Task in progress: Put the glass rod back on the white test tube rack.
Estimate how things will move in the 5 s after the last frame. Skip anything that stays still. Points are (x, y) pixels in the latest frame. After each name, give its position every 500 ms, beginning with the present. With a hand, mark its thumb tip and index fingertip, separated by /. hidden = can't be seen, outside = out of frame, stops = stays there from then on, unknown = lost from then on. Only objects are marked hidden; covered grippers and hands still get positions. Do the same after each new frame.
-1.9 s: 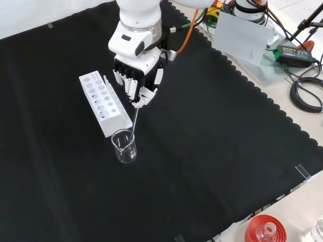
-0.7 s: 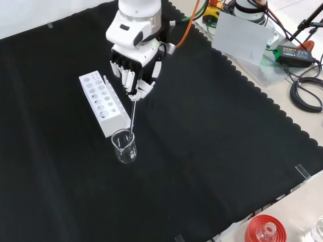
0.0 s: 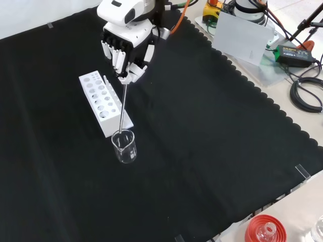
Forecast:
glass rod: (124, 98) (117, 87) (110, 76) (100, 67) (95, 62) (89, 52) (85, 45) (81, 38) (78, 33) (75, 28) (73, 23)
white robot hand: (128, 81)/(123, 82) (121, 68)/(116, 69) (114, 55)/(108, 56) (104, 48)/(98, 49) (99, 43)/(93, 44) (93, 33)/(87, 34) (88, 25)/(82, 26) (85, 19)/(79, 20) (81, 14)/(75, 15) (79, 9)/(73, 10) (77, 5)/(70, 6)

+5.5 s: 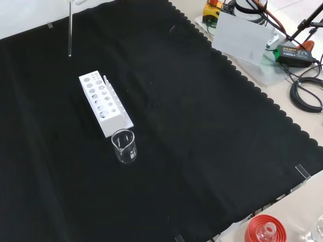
glass rod: (71, 18) (72, 18) (74, 21) (75, 25) (79, 29) (81, 36) (82, 40) (82, 43) (83, 46) (85, 50) (86, 54)
white robot hand: (74, 2)/(68, 1) (76, 2)/(69, 1) (78, 5)/(71, 4) (79, 9)/(72, 8) (82, 15)/(75, 13) (84, 21)/(78, 20) (85, 24)/(79, 24) (86, 26)/(79, 26) (86, 29)/(80, 29) (87, 32)/(81, 33) (88, 36)/(81, 37)

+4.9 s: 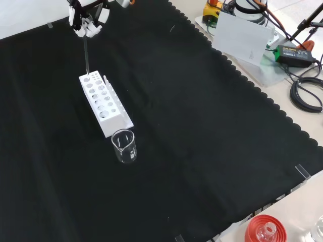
glass rod: (86, 52) (85, 58) (84, 64) (83, 69) (82, 71) (83, 71) (84, 72) (85, 73) (87, 72) stops
white robot hand: (88, 35)/(82, 35) (87, 41)/(80, 42) (85, 47)/(79, 49) (84, 53)/(77, 55) (82, 55)/(75, 57) (82, 55)/(71, 57) (83, 55)/(66, 57) (85, 54)/(61, 57) (86, 51)/(51, 53) (85, 40)/(49, 41) (86, 31)/(59, 33)

